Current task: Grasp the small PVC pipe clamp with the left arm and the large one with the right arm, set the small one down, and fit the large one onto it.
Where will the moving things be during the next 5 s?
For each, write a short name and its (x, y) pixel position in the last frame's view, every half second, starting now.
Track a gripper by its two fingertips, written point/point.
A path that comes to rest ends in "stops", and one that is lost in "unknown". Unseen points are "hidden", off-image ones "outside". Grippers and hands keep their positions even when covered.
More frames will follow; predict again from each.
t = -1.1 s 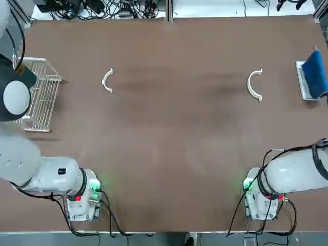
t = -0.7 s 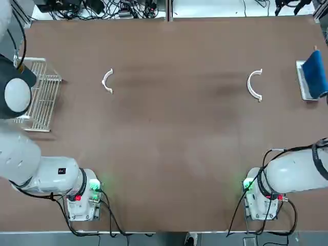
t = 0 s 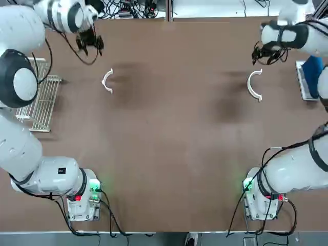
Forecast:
small white pipe clamp: (107, 81) (107, 81) (107, 81) (109, 78) (113, 60) (151, 65) (173, 89) (176, 93) stops
large white pipe clamp: (254, 85) (254, 85) (254, 85) (255, 80) (254, 61) (249, 35) (235, 30) (221, 33) (206, 41) (185, 64) (178, 75)
left gripper: (87, 56)/(101, 55) (94, 75)/(106, 75) (98, 82)/(108, 82) (103, 79)/(107, 79) (108, 61)/(111, 61) (145, 65)/(149, 65) (168, 89)/(172, 89) (171, 92)/(176, 92) (150, 62)/(163, 61) (114, 35)/(130, 32) outside
right gripper: (254, 65)/(269, 65) (246, 79)/(258, 80) (247, 83)/(253, 84) (248, 78)/(252, 79) (245, 59)/(250, 59) (240, 32)/(244, 32) (226, 26)/(230, 26) (212, 29)/(216, 29) (198, 36)/(202, 36) (178, 58)/(182, 58) (171, 71)/(175, 71)

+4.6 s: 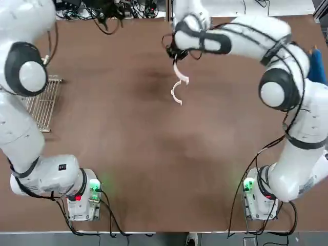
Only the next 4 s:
large white pipe clamp: (180, 69) (177, 77) (174, 86) (172, 92) stops
right gripper: (173, 63)/(177, 64) (170, 73)/(174, 73) (167, 82)/(171, 83) (164, 90)/(168, 91) (164, 89)/(171, 89) (170, 73)/(181, 75) (194, 28)/(211, 32) (266, 8)/(285, 5) (284, 4)/(304, 3)

